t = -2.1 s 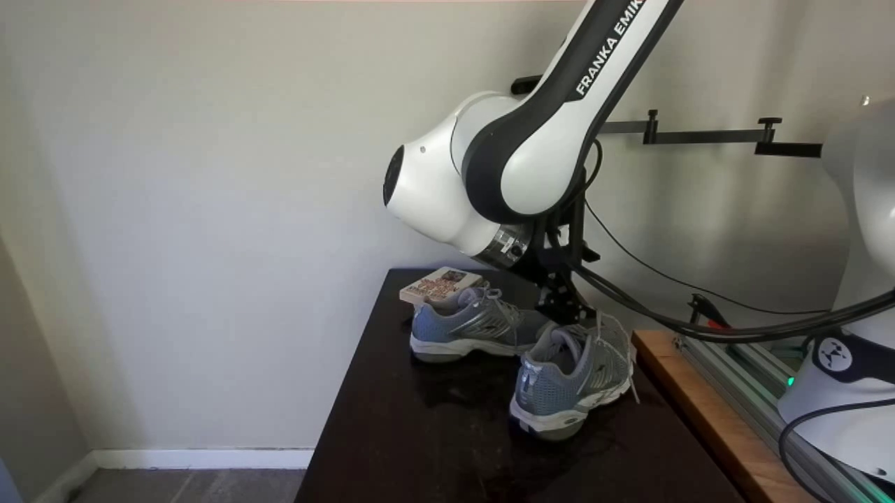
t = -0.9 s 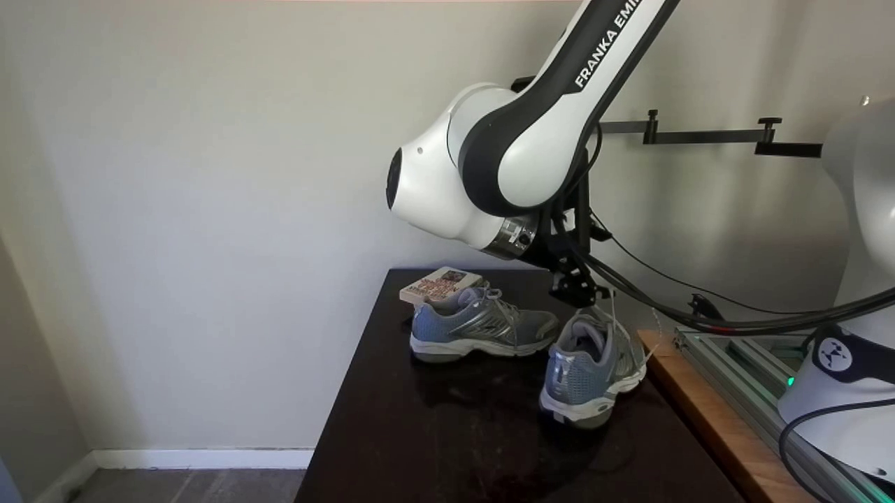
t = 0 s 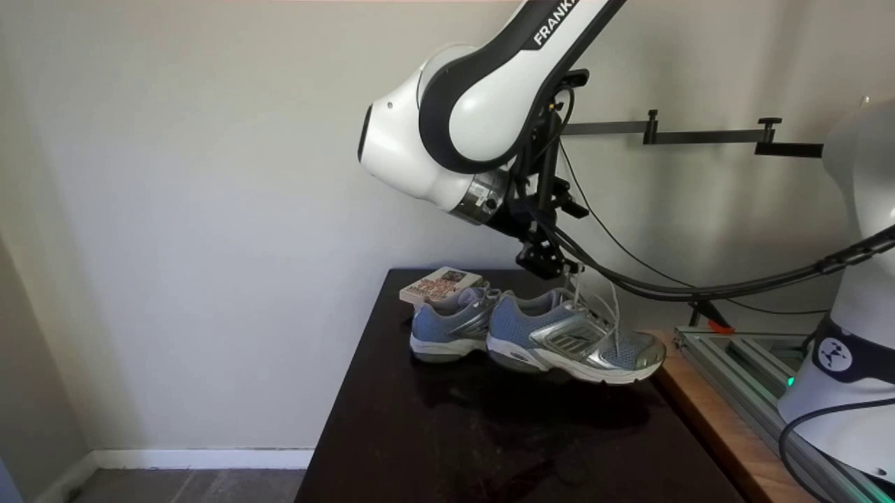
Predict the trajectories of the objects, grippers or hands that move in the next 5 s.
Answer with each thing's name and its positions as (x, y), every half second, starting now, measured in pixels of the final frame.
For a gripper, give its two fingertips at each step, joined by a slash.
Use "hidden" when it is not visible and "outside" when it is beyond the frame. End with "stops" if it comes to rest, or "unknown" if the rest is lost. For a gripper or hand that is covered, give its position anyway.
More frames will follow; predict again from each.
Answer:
blue and silver sneaker: (569, 341) (581, 346) (573, 349) (571, 349) (559, 358) (544, 369) stops
gripper: (583, 215)/(578, 266) (588, 217)/(582, 269) (583, 229)/(575, 281) (589, 218)/(583, 271) (572, 225)/(562, 277) (565, 236)/(556, 288) (595, 215)/(590, 269) (578, 238)/(570, 290) (573, 265)/(563, 317) (584, 269)/(580, 323) (589, 274)/(589, 329)

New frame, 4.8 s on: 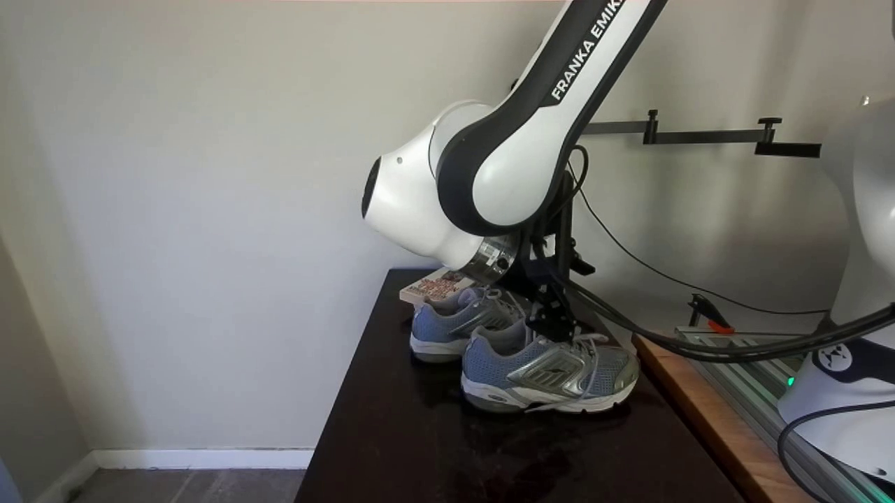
gripper: (588, 272)/(586, 327) (588, 276)/(589, 331) (571, 290)/(566, 343) (592, 291)/(591, 345) (588, 304)/(586, 357) (573, 324)/(568, 376) (569, 311)/(562, 362) (559, 279)/(550, 327) (576, 264)/(569, 312) (581, 263)/(575, 311) (575, 271)/(569, 319)

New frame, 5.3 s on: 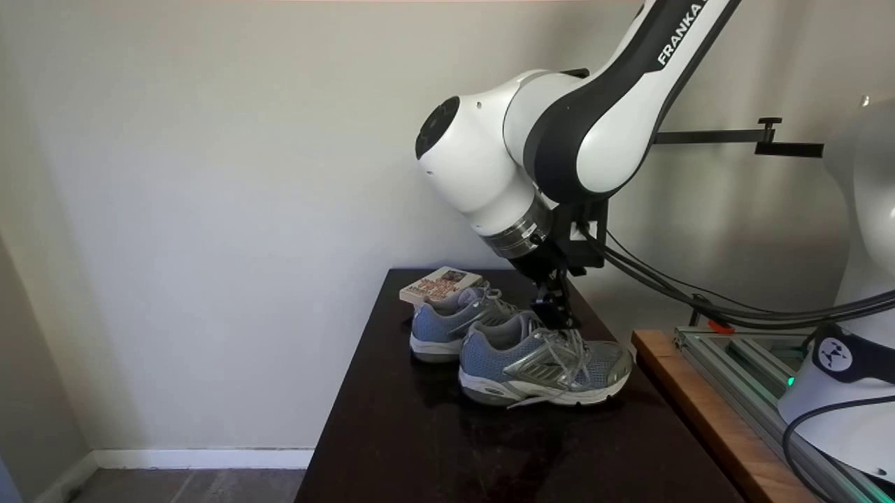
gripper: (578, 274)/(572, 322) (582, 262)/(578, 310) (582, 254)/(572, 301) (578, 241)/(563, 287) (577, 251)/(562, 298) (591, 266)/(584, 318) (579, 299)/(572, 350) (561, 317)/(550, 366) (553, 320)/(537, 366) (556, 306)/(535, 349) (554, 280)/(538, 319)

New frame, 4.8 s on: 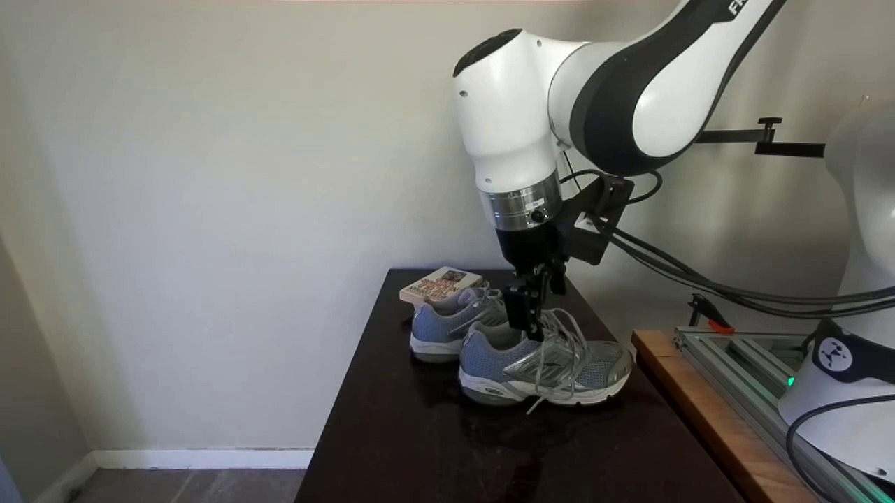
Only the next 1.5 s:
gripper: (557, 291)/(535, 333) (553, 260)/(550, 293) (572, 225)/(584, 251) (581, 208)/(594, 232)

